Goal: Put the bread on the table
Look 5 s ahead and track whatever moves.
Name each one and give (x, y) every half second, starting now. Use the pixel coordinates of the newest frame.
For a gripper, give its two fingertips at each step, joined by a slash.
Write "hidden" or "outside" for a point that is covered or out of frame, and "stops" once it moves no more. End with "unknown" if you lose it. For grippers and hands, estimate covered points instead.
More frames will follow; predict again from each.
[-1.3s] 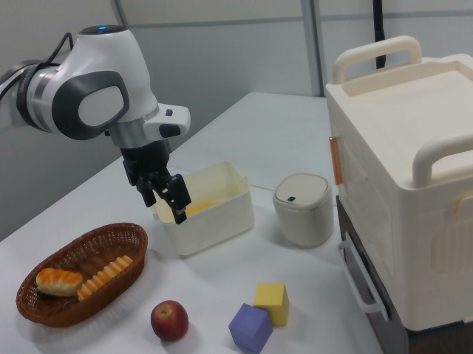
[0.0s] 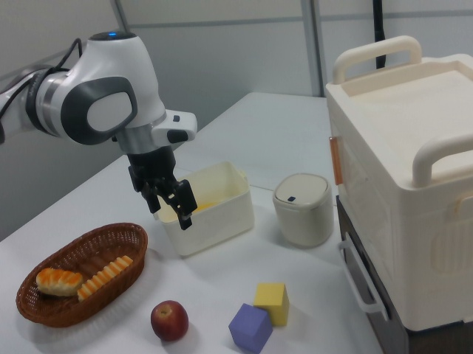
bread roll with orange crust: (59, 282) (59, 282) (59, 282) (59, 282) (59, 282) (59, 282) (58, 283) (84, 269) (110, 255) (148, 254) (210, 286)
gripper: (186, 226)/(158, 212) (186, 247)/(158, 232) (188, 263)/(161, 248) (158, 257)/(133, 245) (99, 262)/(91, 247) (70, 277)/(70, 259) (55, 288)/(55, 271) (59, 282)/(58, 276) (78, 255)/(76, 249) (155, 248)/(147, 243) (206, 258)/(185, 250)

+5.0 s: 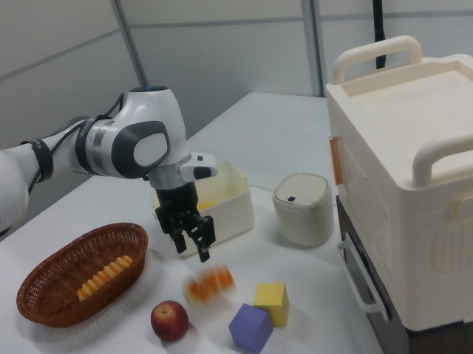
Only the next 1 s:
bread roll with orange crust: (209, 285) (216, 290) (223, 294)
gripper: (205, 259)/(185, 251) (225, 229)/(196, 219) (208, 220)/(180, 205)

